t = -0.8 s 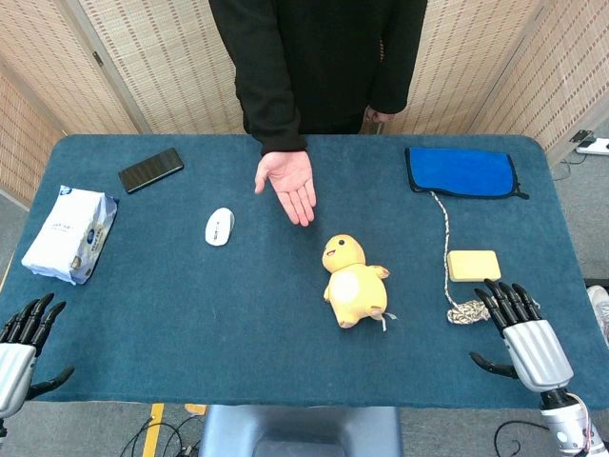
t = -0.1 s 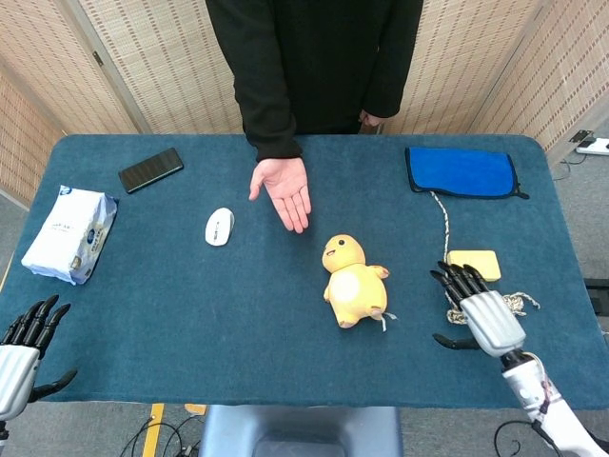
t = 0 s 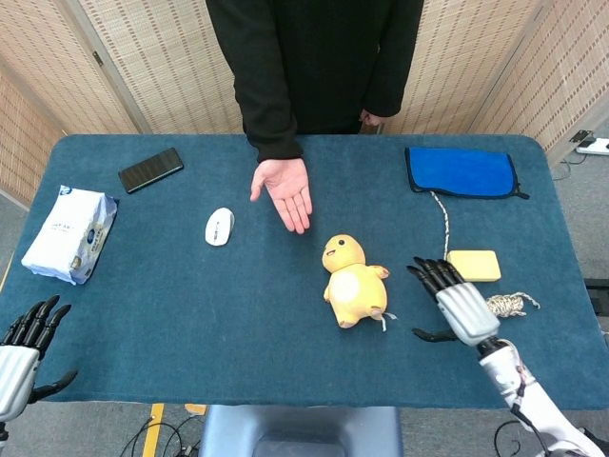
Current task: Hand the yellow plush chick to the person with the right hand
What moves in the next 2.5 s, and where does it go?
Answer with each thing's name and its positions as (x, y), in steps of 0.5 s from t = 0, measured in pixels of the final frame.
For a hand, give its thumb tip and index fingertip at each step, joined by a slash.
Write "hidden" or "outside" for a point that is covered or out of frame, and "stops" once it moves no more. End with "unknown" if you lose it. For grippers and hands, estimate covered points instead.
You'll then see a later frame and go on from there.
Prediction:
yellow plush chick: (354, 283) (354, 283) (351, 284) (336, 236) (317, 195) (305, 178)
left robot hand: (76, 372)/(70, 306) (72, 371)/(64, 305) (67, 371)/(54, 305) (70, 369)/(59, 302) stops
right robot hand: (413, 330)/(407, 267) (368, 328)/(360, 269) (364, 310)/(357, 269) (352, 272)/(347, 222) (330, 230)/(329, 181) (318, 224)/(321, 161)
human hand on the left: (252, 200)/(291, 230) (255, 202)/(292, 231) (256, 202)/(292, 230) (259, 203)/(293, 230) (264, 203)/(297, 227) (267, 196)/(296, 223)

